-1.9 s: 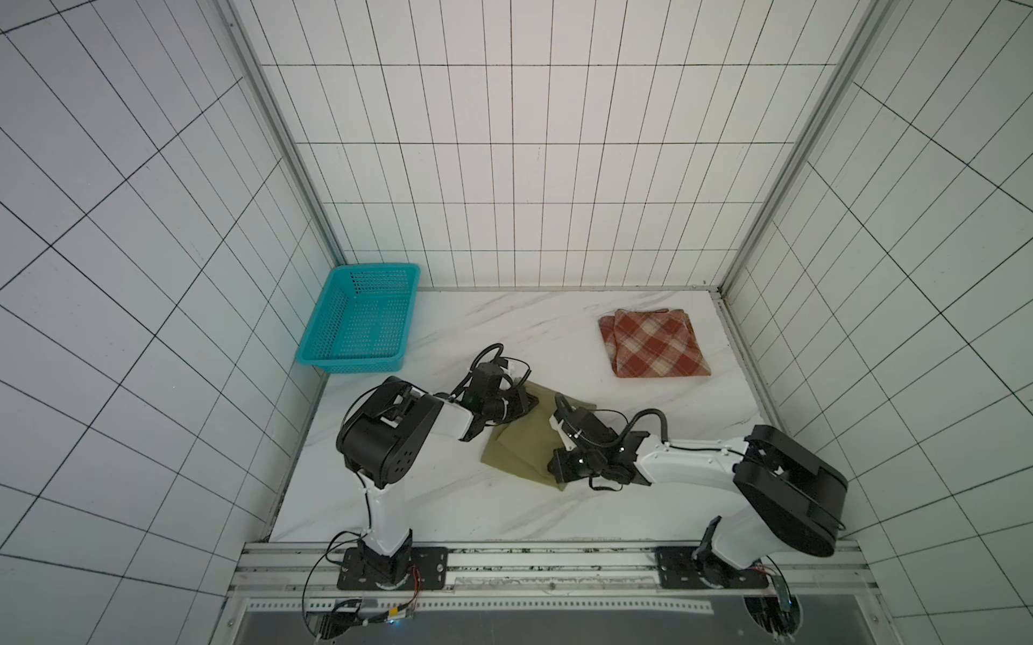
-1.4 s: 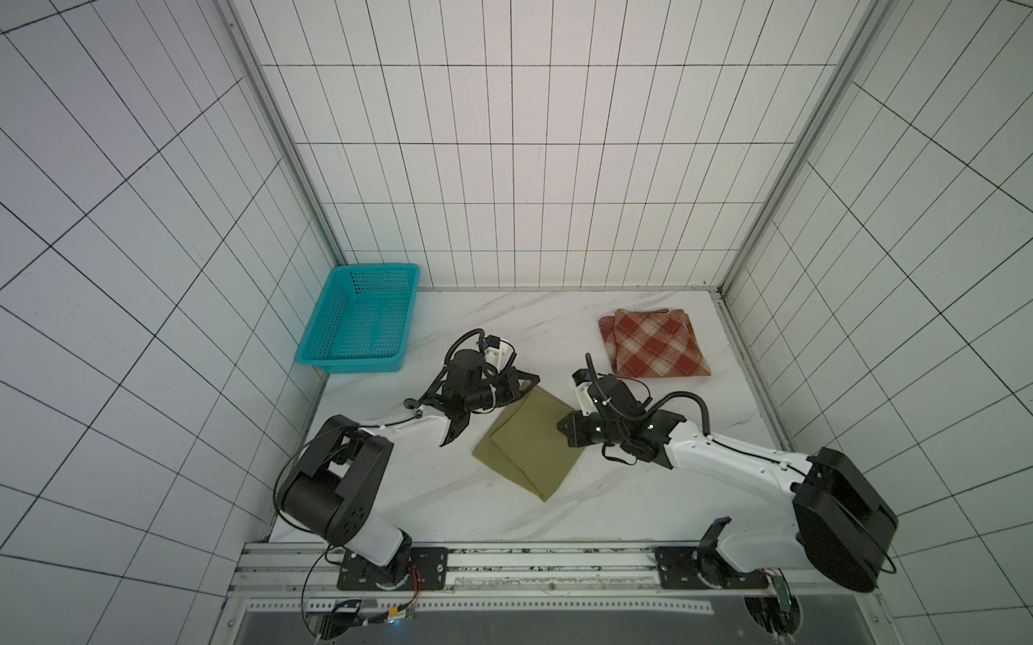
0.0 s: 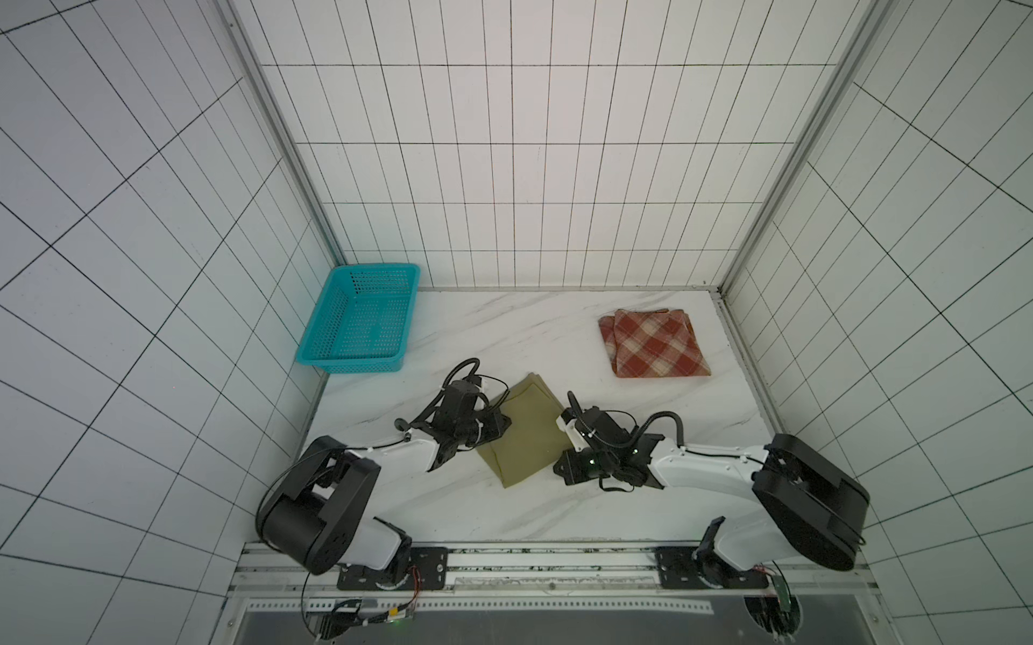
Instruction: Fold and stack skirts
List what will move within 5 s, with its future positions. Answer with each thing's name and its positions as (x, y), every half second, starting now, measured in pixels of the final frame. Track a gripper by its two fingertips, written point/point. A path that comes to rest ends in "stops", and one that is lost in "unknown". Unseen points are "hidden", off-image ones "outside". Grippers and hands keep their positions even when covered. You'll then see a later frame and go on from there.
olive green folded skirt: (525, 429) (524, 432) (523, 435) (524, 437) (525, 437) (525, 437) (525, 437) (526, 437) (531, 430) (540, 417) (549, 405)
robot's left gripper: (509, 422)/(511, 422) (504, 445)/(506, 444) (498, 434)/(499, 434) (513, 431)/(515, 431) (537, 438)/(538, 438) (541, 440)/(542, 440) (544, 439)/(545, 439) (544, 439)/(545, 439) (545, 439)/(546, 439) (546, 437)/(547, 437) (519, 406)/(520, 405)
robot's right gripper: (554, 469)/(556, 469) (561, 437)/(563, 437) (548, 463)/(549, 463) (562, 418)/(578, 418) (565, 442)/(581, 444) (558, 444)/(573, 446) (557, 442)/(570, 445) (564, 442)/(581, 445) (553, 439)/(564, 440) (558, 439)/(560, 439) (568, 404)/(570, 404)

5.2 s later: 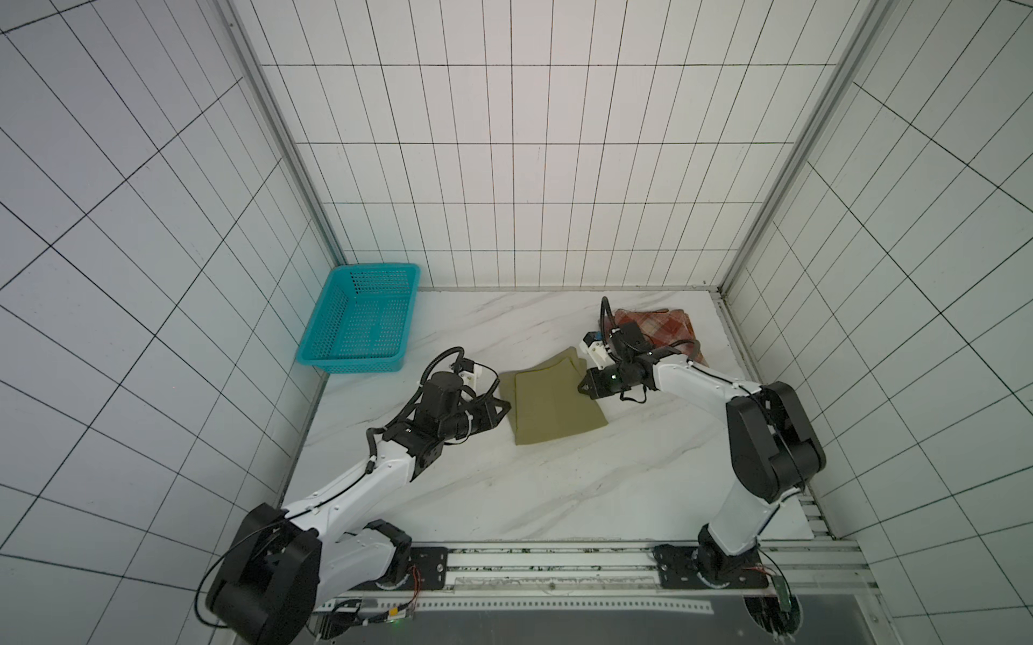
olive green folded skirt: (552, 400) (578, 370) (603, 340) (620, 331) (635, 327) (643, 325) (649, 324) (652, 330) stops
robot's right gripper: (580, 389)/(581, 389) (608, 341)/(609, 340) (626, 324)/(627, 324) (646, 311)/(647, 311) (659, 309)/(660, 310) (664, 306)/(665, 307) (674, 307)/(675, 307) (677, 323)/(678, 324) (687, 320)/(699, 324) (690, 299)/(704, 304) (676, 314)/(682, 316)

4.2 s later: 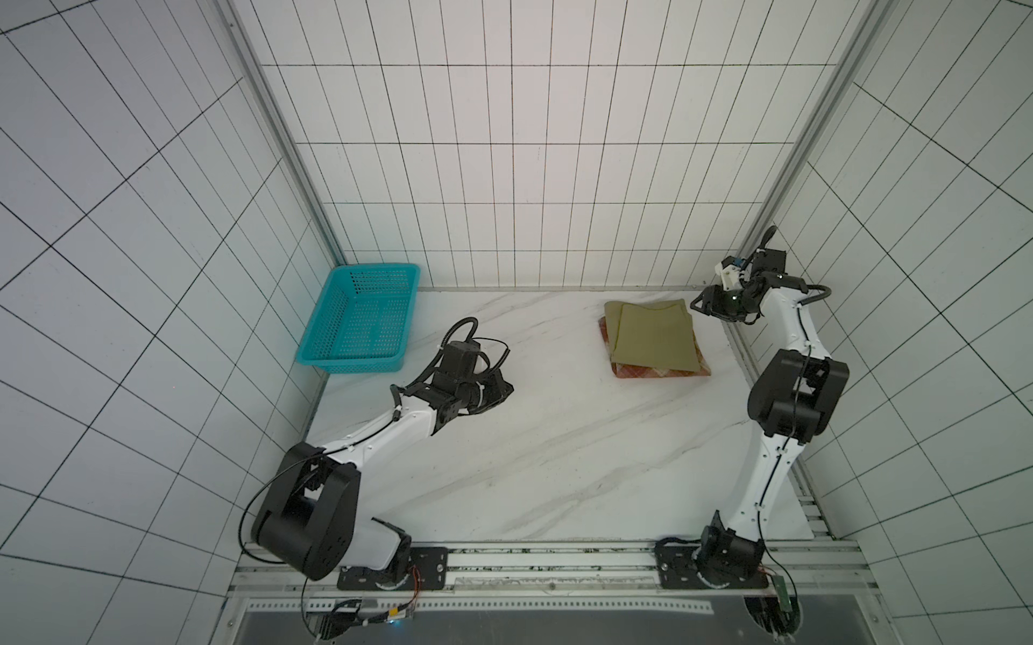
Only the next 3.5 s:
robot's left gripper: (512, 389)/(513, 388) (512, 388)/(514, 388) (508, 385)/(509, 385) (437, 347)/(474, 338) (392, 372)/(432, 365) (383, 375)/(421, 368) (401, 366)/(438, 363) (402, 362)/(439, 360)
robot's right gripper: (693, 305)/(708, 310) (679, 304)/(690, 307) (676, 318)/(683, 321) (674, 325)/(707, 334) (675, 363)/(712, 372) (666, 359)/(706, 363) stops

